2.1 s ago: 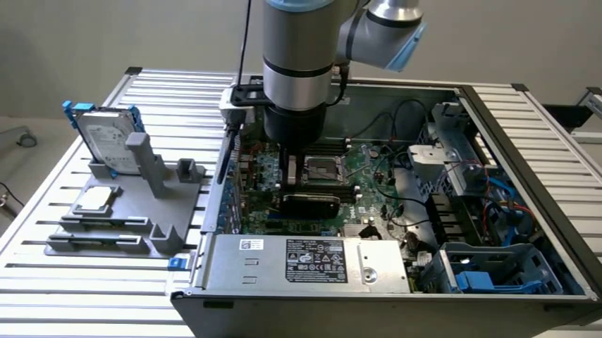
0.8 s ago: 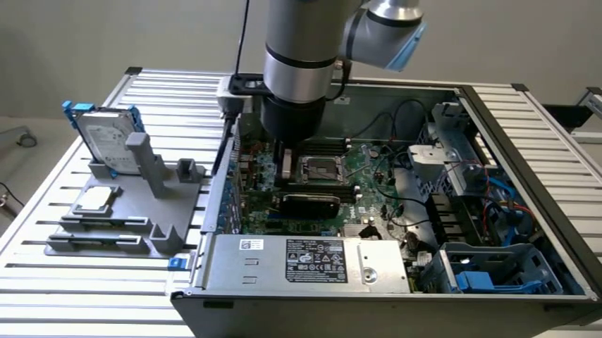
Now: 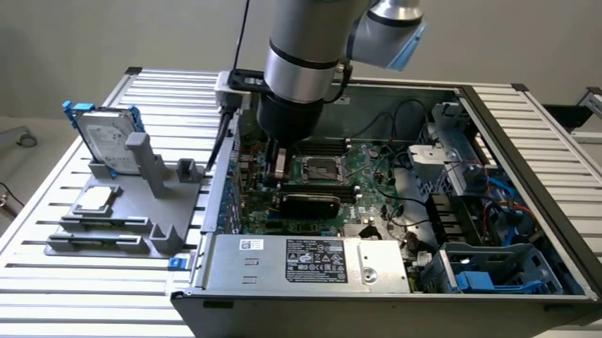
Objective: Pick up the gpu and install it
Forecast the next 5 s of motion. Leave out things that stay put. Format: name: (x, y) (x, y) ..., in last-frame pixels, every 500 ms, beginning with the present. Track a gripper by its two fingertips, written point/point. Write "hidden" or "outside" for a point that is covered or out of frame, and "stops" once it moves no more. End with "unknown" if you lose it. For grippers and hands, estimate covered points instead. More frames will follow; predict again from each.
gripper: (271, 184)/(271, 184) (268, 186)/(268, 187) (261, 186)/(261, 186) (257, 186)/(257, 186) (254, 184)/(254, 184) (252, 184)/(252, 184) (250, 183)/(250, 183) stops

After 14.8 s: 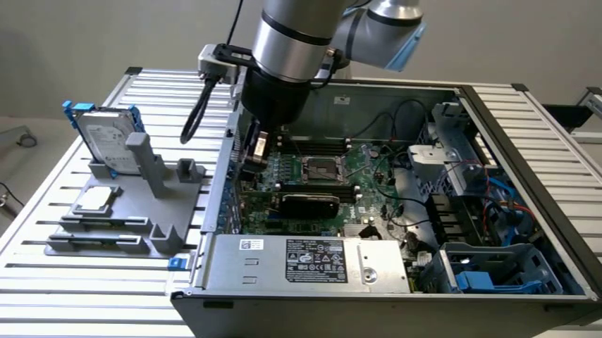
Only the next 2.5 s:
gripper: (247, 178)/(247, 178) (255, 178)/(255, 179) (268, 180)/(268, 180) (282, 181)/(282, 181) (293, 182)/(293, 182) (297, 181)/(297, 182)

